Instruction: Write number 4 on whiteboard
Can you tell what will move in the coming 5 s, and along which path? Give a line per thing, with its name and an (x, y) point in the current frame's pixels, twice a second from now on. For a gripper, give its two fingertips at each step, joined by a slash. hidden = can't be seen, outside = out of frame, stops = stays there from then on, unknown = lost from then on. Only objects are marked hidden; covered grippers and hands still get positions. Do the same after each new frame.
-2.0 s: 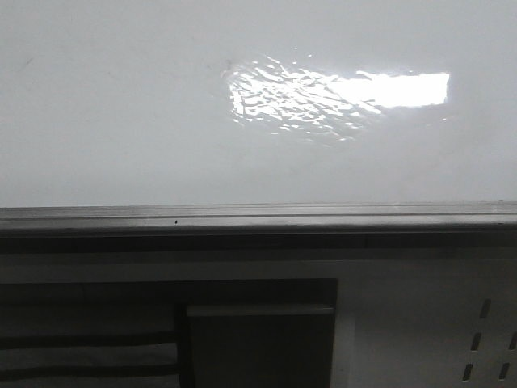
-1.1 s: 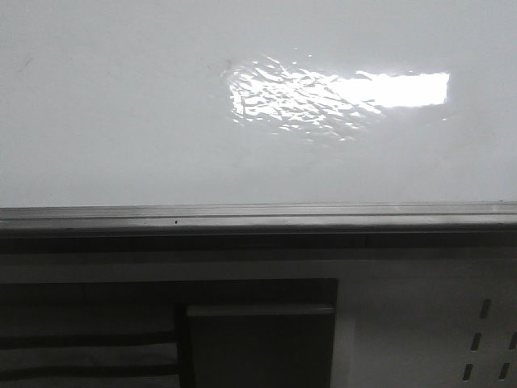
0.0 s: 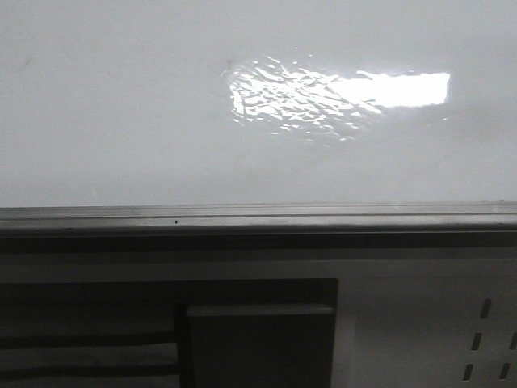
black marker wrapped in tape: hidden hidden hidden hidden hidden hidden hidden hidden hidden (114, 3) (209, 4)
robot's left gripper: outside outside outside outside outside outside outside outside outside outside (244, 3)/(244, 4)

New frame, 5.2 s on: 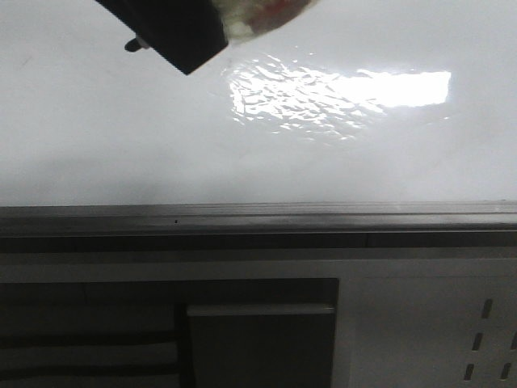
black marker wrapped in tape: (246, 4) (246, 4) (283, 1) (485, 29) (400, 2) (355, 30) (356, 56) (360, 85) (365, 68) (351, 3) (347, 5)
robot's left gripper: (243, 1)/(243, 2) (238, 2)/(238, 5) outside outside outside outside outside outside outside outside/(295, 3) outside/(345, 15)
robot's right gripper: outside outside outside outside outside (366, 20)/(378, 21) (401, 70)/(412, 71) (365, 86)/(376, 86) outside outside outside

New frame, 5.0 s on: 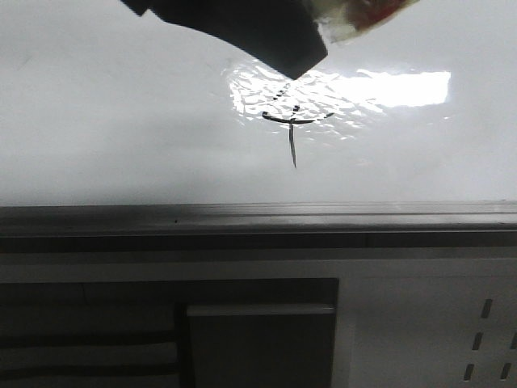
black marker wrapped in tape: (347, 5) (338, 5) (330, 5) (124, 16) (1, 27) (2, 37) stops
robot's left gripper: outside/(345, 15) (339, 6)/(343, 13) (323, 7)/(327, 14) (17, 62)/(23, 66) outside outside outside/(0, 74) outside stops

